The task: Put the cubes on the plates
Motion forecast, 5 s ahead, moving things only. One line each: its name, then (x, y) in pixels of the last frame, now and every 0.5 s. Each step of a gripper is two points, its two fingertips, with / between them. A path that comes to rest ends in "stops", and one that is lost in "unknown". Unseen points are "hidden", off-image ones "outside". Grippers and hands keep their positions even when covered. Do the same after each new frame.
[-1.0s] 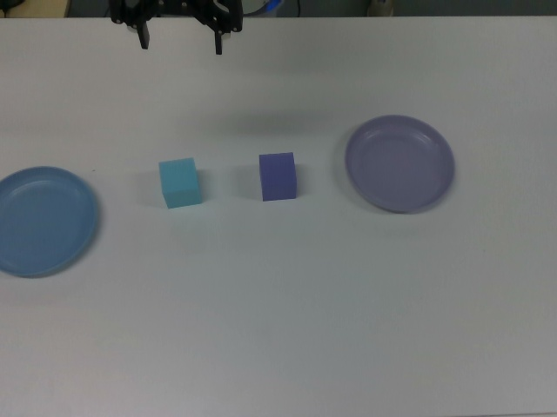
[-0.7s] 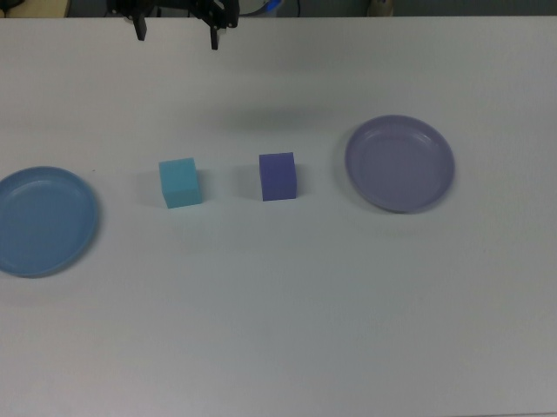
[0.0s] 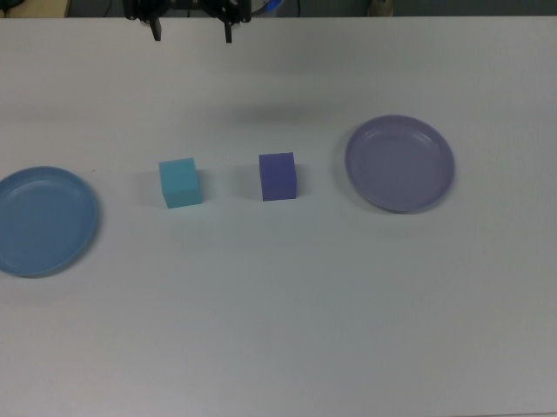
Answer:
light blue cube: (180, 182) (180, 182) (180, 182) (174, 187) (110, 182) (40, 190) (22, 208) (29, 214) stops
gripper: (161, 35)/(226, 37) (149, 89)/(207, 92) (148, 154)/(199, 155) (151, 173)/(192, 173) (114, 172)/(147, 175) (21, 176)/(54, 183) outside/(44, 198) (5, 153)/(62, 168) (148, 129)/(201, 138) (229, 137)/(280, 136) (252, 169)/(301, 168)

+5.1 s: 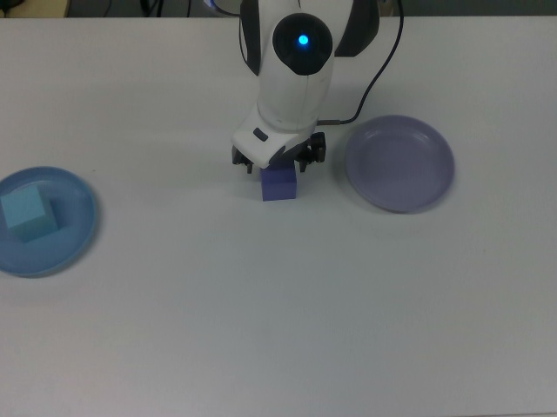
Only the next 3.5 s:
purple cube: (278, 176) (277, 178) (366, 135) (394, 141) (395, 152) stops
gripper: (253, 170)/(301, 168) (261, 172)/(292, 172) (352, 121)/(384, 119) (377, 135)/(406, 136) (374, 137)/(419, 138) (335, 117)/(389, 126) (236, 71)/(301, 79) (143, 59)/(209, 63)

